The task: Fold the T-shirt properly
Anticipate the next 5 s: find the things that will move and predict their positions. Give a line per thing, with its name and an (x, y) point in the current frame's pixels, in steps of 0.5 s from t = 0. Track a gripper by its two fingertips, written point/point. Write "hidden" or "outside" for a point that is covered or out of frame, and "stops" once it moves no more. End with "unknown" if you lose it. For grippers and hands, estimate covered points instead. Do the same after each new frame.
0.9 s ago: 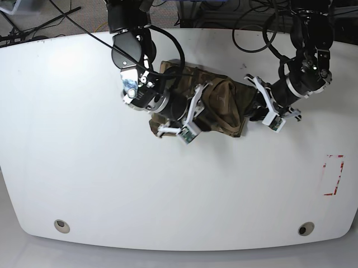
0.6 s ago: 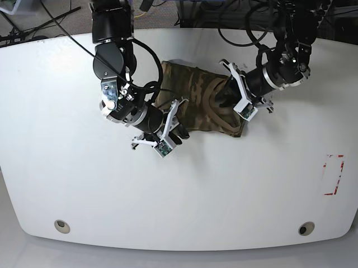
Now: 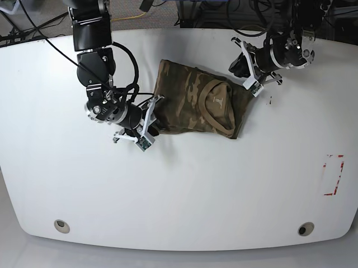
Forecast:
camouflage T-shirt: (201, 99) (200, 104) (206, 107) (218, 107) (223, 107) (223, 107) (223, 107) (248, 112) (313, 104) (355, 85) (355, 85)
robot's left gripper: (235, 83)/(232, 80) (242, 122)/(239, 120) (237, 146)/(232, 143) (279, 136)/(271, 132) (271, 102)/(263, 98) (249, 128)/(231, 122) (228, 128)/(206, 121) (250, 127)/(230, 121) (328, 116)/(310, 110) outside/(351, 101) (338, 128)/(320, 122)
robot's right gripper: (161, 132)/(155, 135) (156, 116)/(151, 120) (175, 95)/(170, 99) (188, 99)/(183, 104) (185, 113)/(179, 118) (171, 118)/(165, 123) (138, 129)/(133, 132) (136, 125)/(131, 128) (136, 128)/(130, 131) (141, 127)/(135, 131) (138, 133)/(132, 136)

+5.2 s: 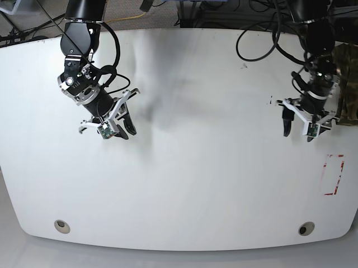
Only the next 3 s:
robot's left gripper: (308, 140)/(288, 136) (280, 95)/(260, 94) (274, 21)/(252, 19) outside outside outside outside
robot's right gripper: (130, 135)/(124, 138) (101, 105)/(95, 106) (101, 44)/(96, 46) outside outside (134, 5)/(129, 5) (134, 7)/(129, 7)

